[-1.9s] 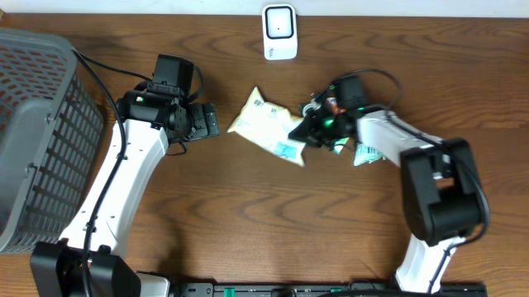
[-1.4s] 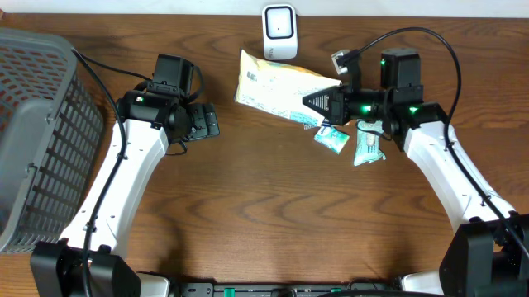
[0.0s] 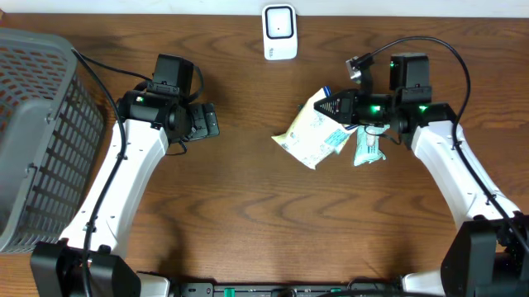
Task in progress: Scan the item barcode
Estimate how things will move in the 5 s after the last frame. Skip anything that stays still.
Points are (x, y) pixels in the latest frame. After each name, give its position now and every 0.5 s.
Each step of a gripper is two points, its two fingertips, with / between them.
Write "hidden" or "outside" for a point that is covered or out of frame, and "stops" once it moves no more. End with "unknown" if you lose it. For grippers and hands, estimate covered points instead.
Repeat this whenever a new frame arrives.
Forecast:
yellow snack bag: (315, 129) (315, 128) (322, 132) (318, 131) (318, 131) (318, 131) (315, 131) (306, 131) (297, 132) (289, 132) (293, 118)
robot's right gripper: (316, 105)/(316, 105) (314, 104)/(314, 104) (326, 86)/(355, 96) (341, 115)/(373, 130) (331, 132)/(351, 143) (325, 135)/(343, 145) (316, 137)/(333, 146) (314, 130)/(328, 137) (293, 143)/(307, 148) (290, 140)/(305, 145) (287, 134)/(287, 134)

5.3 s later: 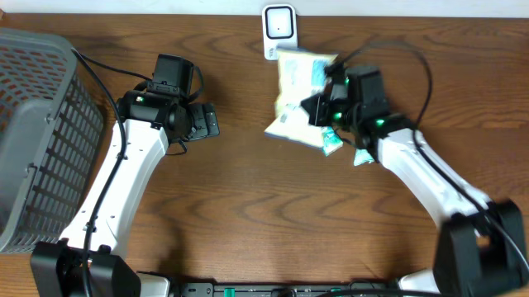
yellow snack bag: (303, 97) (379, 80) (448, 90) (450, 122) (422, 136) (412, 141) (412, 142) (408, 139) (402, 136) (402, 136) (391, 136)
robot's right gripper: (306, 101)/(307, 101) (378, 87)/(379, 87) (459, 118)/(460, 118) (448, 142)/(450, 142) (403, 135)/(421, 137) (383, 96)/(420, 100) (393, 131)/(428, 141) (402, 140)/(408, 142) (389, 133)/(420, 138) (411, 115)/(430, 123) (404, 134)/(413, 138)

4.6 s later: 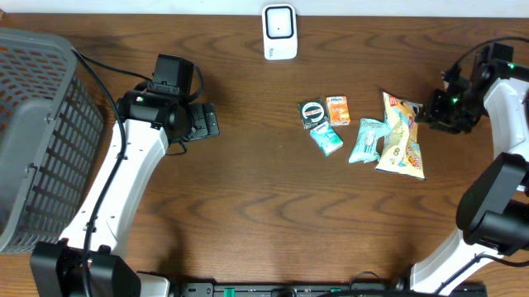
yellow snack bag: (402, 136) (388, 136) (385, 137) (384, 138) (382, 141) (380, 144) (380, 145) (384, 150) (388, 154) (393, 133) (398, 85)
mint green wipes pouch: (368, 140) (357, 141) (354, 142) (352, 142) (348, 144) stops
robot's right gripper: (417, 119)/(428, 124) (399, 139)/(407, 143) (405, 137)/(409, 140) (394, 123)/(394, 123) (389, 140)/(389, 140) (407, 129)/(407, 129) (381, 129)/(381, 129) (381, 144)/(381, 144) (388, 128)/(424, 135) (381, 155)/(403, 160) (396, 116)/(396, 117)

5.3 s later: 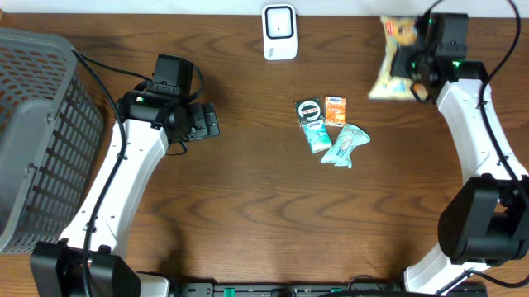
yellow snack bag: (400, 59) (332, 7) (283, 23) (289, 29) (313, 29) (378, 42) (482, 64) (501, 56) stops
robot's right gripper: (399, 52)/(400, 52) outside (278, 20)/(279, 20) (291, 29)/(292, 29) (285, 44)/(286, 44) (389, 27)/(390, 27) (472, 62)/(515, 74) (379, 84)/(408, 99) (344, 116)/(368, 125) (364, 108)/(397, 114) (349, 133)/(369, 142)

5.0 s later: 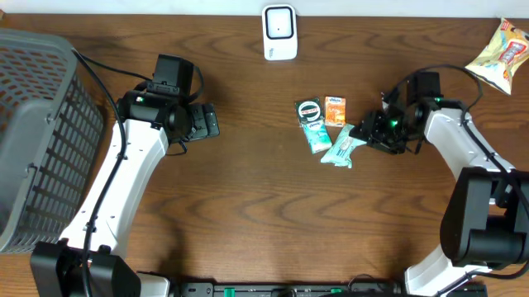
mint green wipes pouch: (345, 145) (343, 145) (333, 134) (317, 132) (312, 159) (316, 175) (316, 175) (314, 174) (312, 172) (311, 169) (289, 164)
robot's right gripper: (351, 134)/(367, 142) (344, 147)/(348, 150) (336, 134)/(336, 134) (319, 129)/(319, 129) (307, 174)/(307, 174) (322, 158)/(341, 156) (299, 171)/(313, 167) (308, 177)/(322, 173) (298, 181)/(313, 175) (318, 181)/(322, 179) (285, 171)/(285, 171)

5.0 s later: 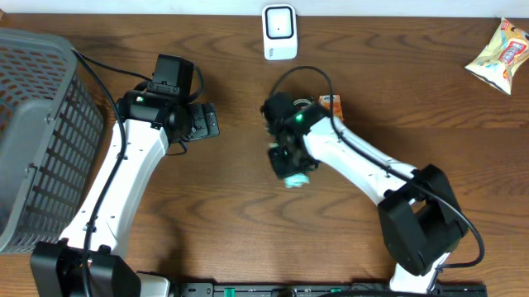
mint green wipes pouch: (289, 164) (264, 177) (285, 172) (289, 171) (285, 170) (284, 169) (284, 165) (284, 158) (277, 123) (273, 99) (269, 79)
robot's right gripper: (285, 171)/(285, 171) (265, 183)/(265, 183) (296, 170)/(306, 174) (295, 176)/(307, 177) (293, 179)/(293, 179) (285, 163)/(305, 162) (278, 180)/(291, 181) (288, 179)/(288, 179) (285, 123)/(285, 123) (285, 96)/(285, 96) (282, 91)/(282, 90)

